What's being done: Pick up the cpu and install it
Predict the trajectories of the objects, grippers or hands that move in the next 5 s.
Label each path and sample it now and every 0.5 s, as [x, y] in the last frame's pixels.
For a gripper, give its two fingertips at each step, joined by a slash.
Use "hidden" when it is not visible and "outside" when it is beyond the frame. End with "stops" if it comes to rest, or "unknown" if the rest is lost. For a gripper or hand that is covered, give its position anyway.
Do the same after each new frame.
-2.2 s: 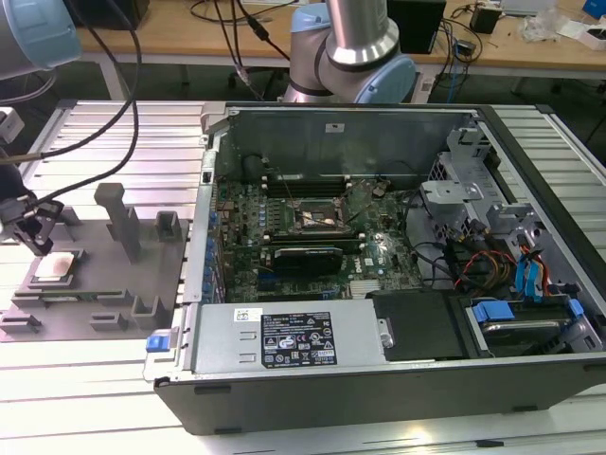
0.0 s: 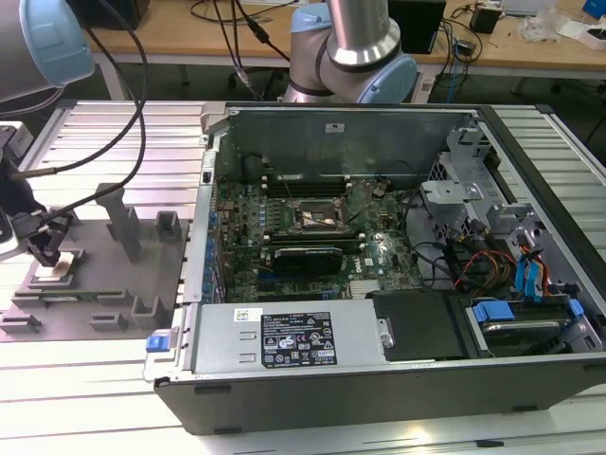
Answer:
gripper: [54, 263]/[53, 263] [60, 263]/[47, 263] [75, 266]/[35, 266] [77, 268]/[38, 268] stops

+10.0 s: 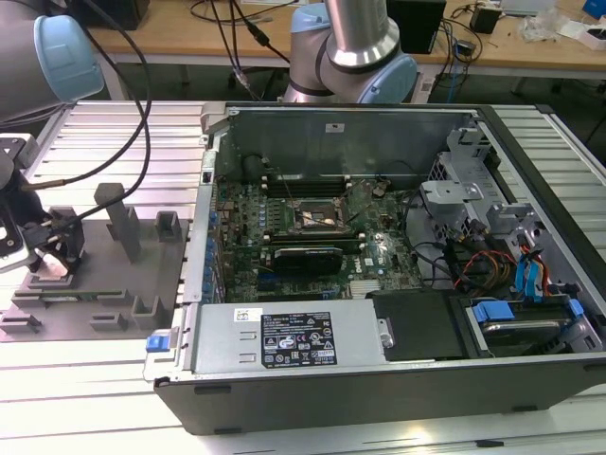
silver square CPU: [54, 265] [53, 265] [51, 263] [48, 261] [46, 259] [46, 257] [44, 255] [41, 252] [39, 250] [36, 247] [33, 243]
gripper: [76, 268]/[40, 269] [74, 269]/[42, 269] [72, 265]/[40, 265] [69, 262]/[37, 262] [68, 260]/[35, 261] [68, 260]/[35, 260] [66, 258]/[34, 258] [64, 254]/[31, 255] [62, 252]/[29, 252] [61, 248]/[27, 248] [58, 244]/[24, 244]

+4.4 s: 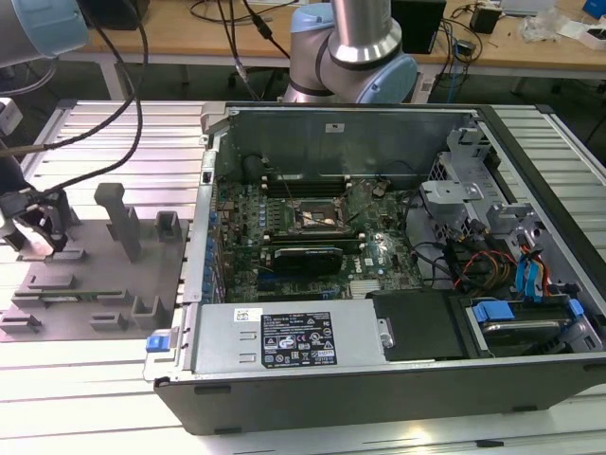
silver square CPU: [37, 247] [34, 244] [32, 241] [30, 239] [26, 235] [23, 231] [20, 227] [16, 222] [13, 217] [9, 213] [7, 209]
gripper: [61, 249]/[27, 249] [59, 245]/[24, 245] [57, 243]/[23, 243] [56, 240]/[21, 240] [53, 236]/[18, 236] [50, 231]/[14, 231] [47, 227]/[11, 227] [44, 223]/[7, 223] [40, 218]/[3, 218] [37, 213]/outside [34, 209]/outside

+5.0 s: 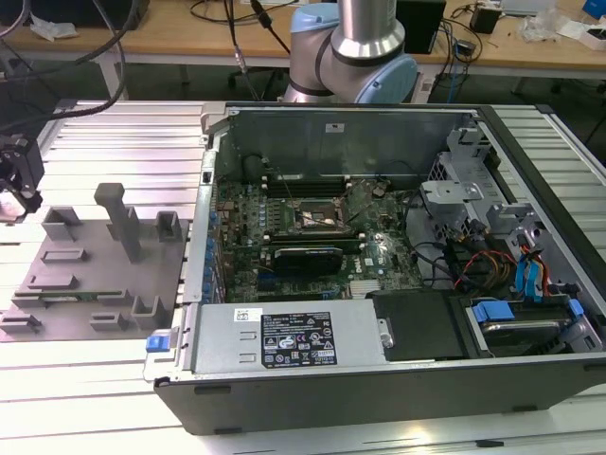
silver square CPU: [7, 209] [4, 204] [1, 198] [0, 193] [0, 188] [0, 185] [0, 181] hidden hidden hidden hidden
gripper: [34, 209]/outside [31, 205]/outside [28, 200]/outside [25, 195]/outside [22, 192]/outside [20, 188]/outside [16, 183]/outside [11, 174]/outside [6, 168]/outside [1, 161]/outside outside

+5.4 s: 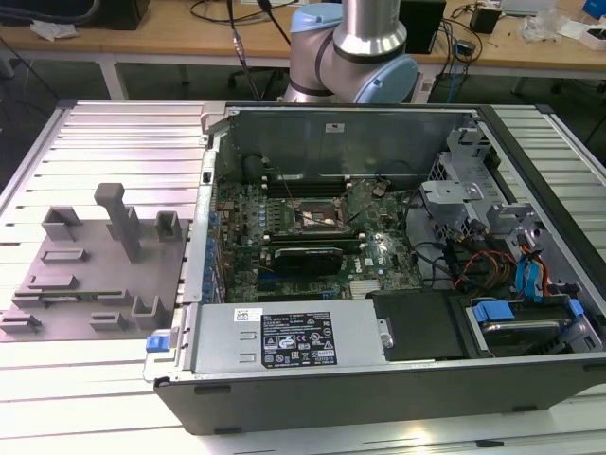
silver square CPU: hidden hidden hidden hidden hidden hidden [0, 134] [7, 134] [16, 134] [30, 134] [53, 134]
gripper: outside outside outside outside [1, 138]/outside [11, 138]/outside [21, 138]/outside [33, 139]/outside [46, 138]/[1, 138] [60, 139]/[15, 138] [80, 138]/[35, 138]

